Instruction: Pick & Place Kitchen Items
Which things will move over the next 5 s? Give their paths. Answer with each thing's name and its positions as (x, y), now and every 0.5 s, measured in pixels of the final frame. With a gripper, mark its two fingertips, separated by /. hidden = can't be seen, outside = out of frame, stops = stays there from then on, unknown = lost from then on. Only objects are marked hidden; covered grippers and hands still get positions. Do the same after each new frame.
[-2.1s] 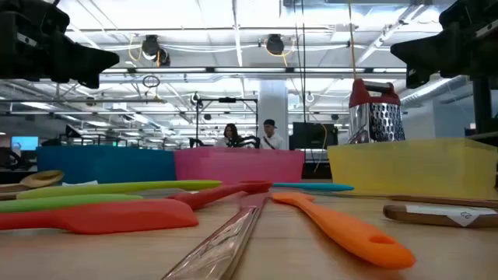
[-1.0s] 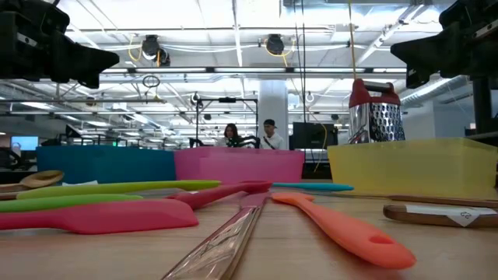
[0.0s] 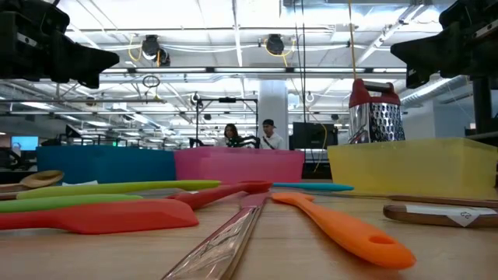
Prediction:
robot's left gripper: (118, 57)/(116, 56) (118, 57)/(116, 56) (118, 57)/(116, 56) (118, 57)/(116, 56) (118, 57)/(116, 56) (118, 57)/(116, 56) (118, 57)/(116, 56) (118, 57)/(116, 56) (118, 57)/(116, 56) (118, 57)/(116, 56) (112, 13)/(110, 11)

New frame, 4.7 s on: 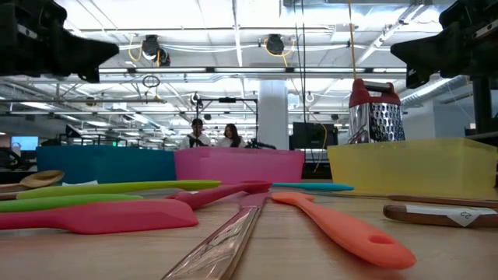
robot's left gripper: (118, 47)/(116, 46) (109, 0)/outside outside outside (156, 12)/(153, 5) (159, 26)/(157, 18) (167, 42)/(165, 35) (169, 64)/(168, 56) (165, 91)/(163, 80) (174, 107)/(171, 97) (163, 156)/(161, 152)
robot's right gripper: (395, 70)/(395, 71) (395, 70)/(395, 70) (395, 70)/(395, 70) (395, 70)/(395, 70) (395, 70)/(395, 70) (395, 71)/(395, 72) (395, 70)/(395, 70) (396, 48)/(396, 49) (389, 43)/(389, 43) (390, 31)/(386, 36) (384, 38)/(379, 45)

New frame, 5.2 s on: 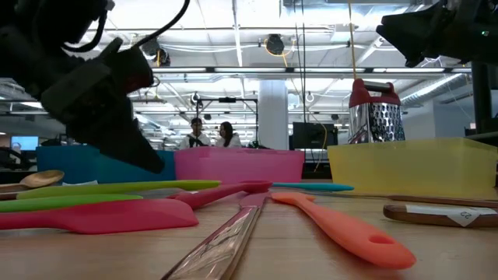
lime green silicone spatula: (117, 187) (117, 187) (127, 187) (150, 157) (155, 137) (154, 120) (153, 103) (136, 120) (119, 138) hidden hidden
robot's left gripper: (164, 169)/(162, 165) (162, 192)/(162, 193) (166, 189)/(166, 189) (187, 158)/(188, 157) (198, 96)/(199, 94) (186, 89)/(188, 87) (173, 103)/(175, 102) (147, 126)/(149, 126) (134, 139)/(136, 140) (131, 152)/(133, 152) (127, 159)/(129, 160)

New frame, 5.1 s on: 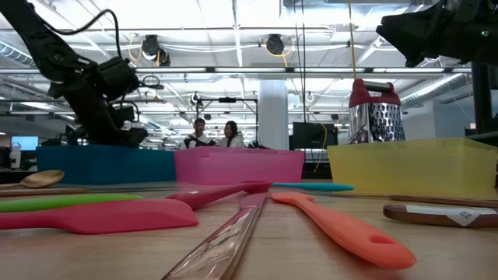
robot's left gripper: (126, 164)/(129, 164) (124, 171)/(127, 172) (123, 171)/(129, 172) (126, 162)/(134, 163) (141, 135)/(148, 134) (157, 104)/(162, 100) (158, 86)/(163, 83) (171, 91)/(177, 89) (195, 71)/(201, 70) (181, 94)/(188, 91) (138, 144)/(146, 140)
robot's right gripper: (383, 40)/(379, 46) (383, 40)/(379, 46) (383, 40)/(379, 46) (383, 41)/(378, 47) (383, 41)/(378, 47) (383, 40)/(378, 47) (383, 40)/(378, 47) (378, 51)/(374, 56) (372, 52)/(371, 57) (369, 65)/(370, 68) (369, 65)/(370, 69)

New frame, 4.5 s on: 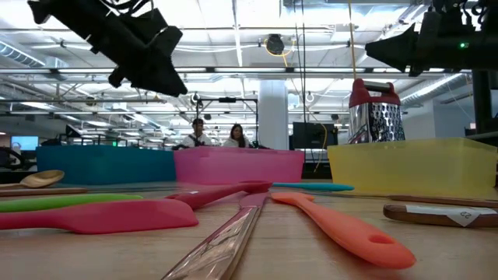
wooden spoon: (33, 181) (33, 181) (33, 181) (33, 181) (33, 181) (37, 181) (41, 181) (49, 170) (61, 141) (74, 113) (86, 104)
robot's left gripper: (181, 94)/(188, 91) (138, 144)/(146, 140) (97, 146)/(108, 141) outside/(8, 155) outside outside/(1, 204) (13, 202)/(17, 203) (24, 184)/(26, 184) (49, 172)/(50, 172) (105, 128)/(106, 128) (123, 100)/(124, 99)

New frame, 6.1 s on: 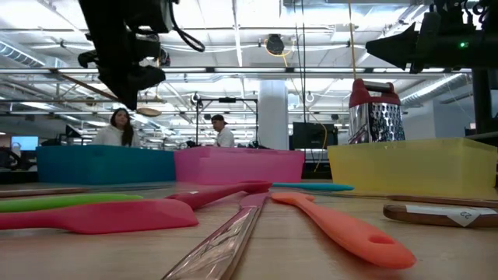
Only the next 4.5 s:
wooden spoon: (111, 96) (119, 111) (127, 125) hidden hidden hidden hidden hidden hidden hidden
robot's left gripper: (133, 109)/(133, 110) (142, 120)/(143, 120) (149, 129)/(149, 129) (142, 155)/(143, 155) (141, 168)/(141, 168) (140, 173)/(141, 173) (141, 170)/(142, 170) (140, 170)/(143, 170) (144, 169)/(147, 169) (156, 131)/(159, 131)

